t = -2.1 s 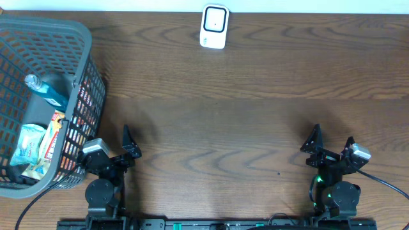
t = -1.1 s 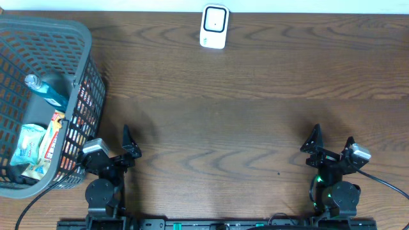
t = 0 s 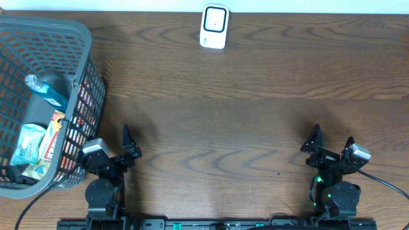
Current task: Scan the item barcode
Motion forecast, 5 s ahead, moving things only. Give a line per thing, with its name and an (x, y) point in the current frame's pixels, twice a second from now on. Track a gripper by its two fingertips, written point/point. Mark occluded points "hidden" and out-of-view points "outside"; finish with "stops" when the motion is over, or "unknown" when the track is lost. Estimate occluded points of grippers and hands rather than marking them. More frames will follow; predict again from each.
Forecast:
blue mouthwash bottle: (49, 94) (49, 94) (49, 94) (49, 94) (49, 94) (49, 94) (49, 94) (49, 94) (49, 94) (69, 81) (92, 66)
robot's left gripper: (92, 136)/(124, 127) (91, 137)/(123, 127) (108, 132)/(139, 129) (142, 132)/(169, 143) (133, 106)/(162, 119) (131, 78)/(163, 82) outside/(23, 58) (13, 90)/(42, 67) (29, 95)/(54, 77) (39, 90)/(46, 84) outside/(4, 59)

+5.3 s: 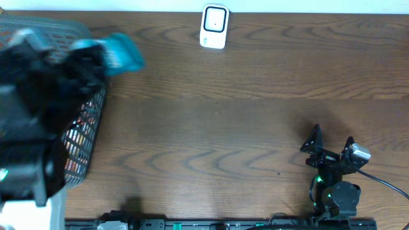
blue mouthwash bottle: (107, 56) (176, 84) (193, 99) stops
small orange tissue pack: (68, 161) hidden (68, 161) (68, 161) (68, 161) (68, 161) (68, 161) (68, 161) (69, 161) (66, 156) (45, 137)
robot's left gripper: (93, 58)/(102, 50) (180, 80)/(189, 74) (183, 97)/(189, 90) (178, 101)/(194, 85) (171, 91)/(196, 72) (45, 86)/(74, 51) (10, 156)/(29, 119) (48, 163)/(71, 139) (57, 163)/(76, 144) (70, 160)/(71, 159) (40, 131)/(41, 130)

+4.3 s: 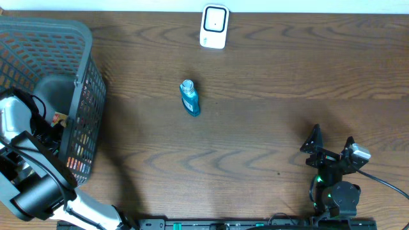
small orange tissue pack: (72, 161) (55, 146) (24, 118) (60, 70) (185, 83) (231, 146) (235, 144) (237, 144) (237, 144) (237, 144) (231, 127)
robot's left gripper: (69, 159)/(70, 158) (51, 142)/(52, 141) (11, 110)/(11, 109) (39, 71)/(40, 69) (168, 66)/(169, 66) (249, 94)/(250, 94) (227, 109)/(251, 113) (220, 132)/(248, 130) (220, 144)/(247, 134) (233, 146)/(240, 142) (226, 120)/(236, 119)

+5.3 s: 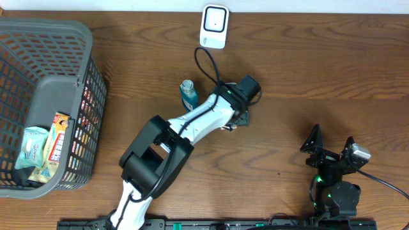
yellow snack bag with blue edges: (59, 146) (59, 146) hidden (59, 146) (59, 146) (59, 146) (59, 146) (51, 135) (35, 115) (20, 95) (11, 101)
mint green wipes packet: (33, 148) (33, 148) (33, 148) (33, 148) (33, 148) hidden hidden hidden hidden (45, 127) (45, 127)
robot's left gripper: (219, 118)/(241, 118) (229, 104)/(260, 110) (101, 52)/(148, 42) (3, 132)/(18, 91) (44, 147)/(40, 116) (62, 152)/(53, 124) (63, 151)/(55, 134) (57, 134)/(56, 133) (18, 108)/(17, 107) outside outside

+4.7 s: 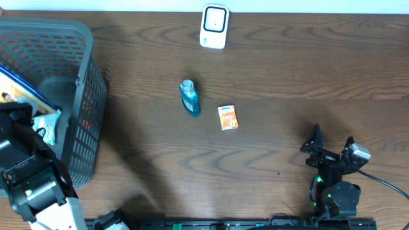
small orange tissue pack: (228, 118) (228, 118) (228, 118) (228, 118) (228, 118) (228, 118) (226, 118) (218, 118) hidden hidden (217, 119)
yellow snack bag with blue edges: (17, 96) (8, 103) (58, 98) (117, 91) (179, 91) (248, 111) (250, 118) (243, 118) stops
robot's left gripper: outside outside outside (116, 80)/(117, 80) (201, 85)/(202, 85) (262, 108)/(263, 109) (255, 117)/(256, 117) (242, 116)/(252, 120) (238, 94)/(261, 103) (159, 71)/(195, 76) outside/(16, 81)

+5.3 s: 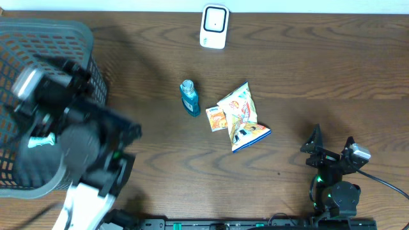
blue mouthwash bottle: (190, 98) (190, 98) (190, 98) (190, 98) (190, 98) (190, 98) (190, 98) (190, 98) (190, 98) (190, 98) (205, 93)
mint green wipes packet: (45, 127) (45, 127) (45, 127) (45, 127) (45, 127) (46, 128) hidden hidden (29, 67) (169, 95) (191, 117)
robot's left gripper: (10, 103)/(39, 59) (14, 80)/(42, 47) (39, 50)/(77, 28) outside/(29, 52) (20, 115)/(46, 92) (27, 134)/(53, 115) (45, 124)/(55, 117) (19, 110)/(31, 101) (31, 71)/(46, 66) (168, 88)/(178, 87) (199, 122)/(210, 121)

